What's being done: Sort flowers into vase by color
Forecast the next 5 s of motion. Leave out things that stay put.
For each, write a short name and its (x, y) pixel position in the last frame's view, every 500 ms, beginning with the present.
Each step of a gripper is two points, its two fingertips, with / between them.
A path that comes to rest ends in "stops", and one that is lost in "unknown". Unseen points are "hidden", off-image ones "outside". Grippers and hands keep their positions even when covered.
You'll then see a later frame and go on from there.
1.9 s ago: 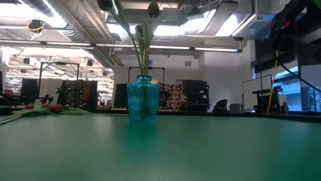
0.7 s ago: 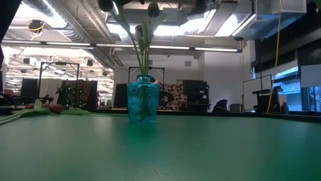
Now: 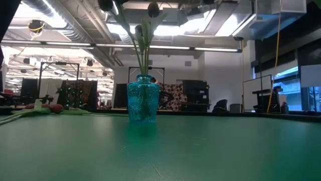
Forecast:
red tulip with green stem: hidden hidden (261, 13) (258, 17) (255, 20) hidden hidden (318, 3) stops

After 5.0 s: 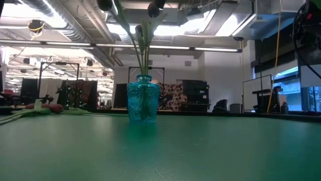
red tulip with green stem: (317, 3) (317, 3) (317, 3) (317, 3) (315, 5) (311, 8) (308, 8) (311, 6) (314, 4) stops

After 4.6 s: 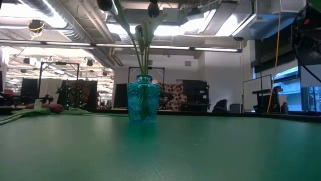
robot's left gripper: outside outside outside outside outside outside outside outside outside (40, 25)/(42, 22) (19, 93)/(26, 95)

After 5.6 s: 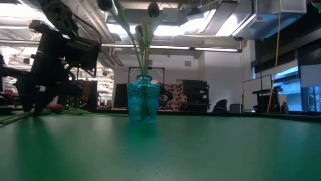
red tulip with green stem: (34, 112) (43, 112) (51, 87) hidden hidden hidden hidden (260, 25) (264, 21) (268, 18) hidden
red tulip with green stem: (76, 111) (103, 111) (104, 112) stops
robot's left gripper: (28, 115)/(36, 117) (35, 114)/(35, 114) (24, 86)/(24, 86) outside outside outside outside outside outside outside outside

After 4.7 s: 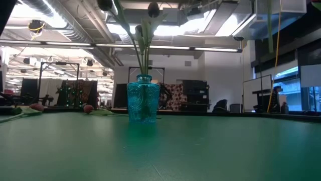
robot's left gripper: outside outside outside outside outside outside outside outside outside outside (14, 51)/(25, 52)

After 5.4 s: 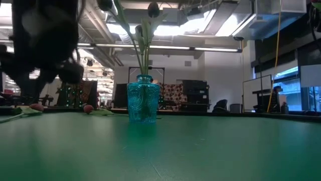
red tulip with green stem: (24, 113) (24, 112) (25, 111) (28, 91) (56, 43) (93, 2) hidden hidden hidden hidden hidden
robot's left gripper: (29, 92)/(38, 94) (18, 113)/(28, 114) (13, 116)/(23, 116) (24, 108)/(24, 109) (15, 40)/(16, 40) outside outside outside outside outside outside

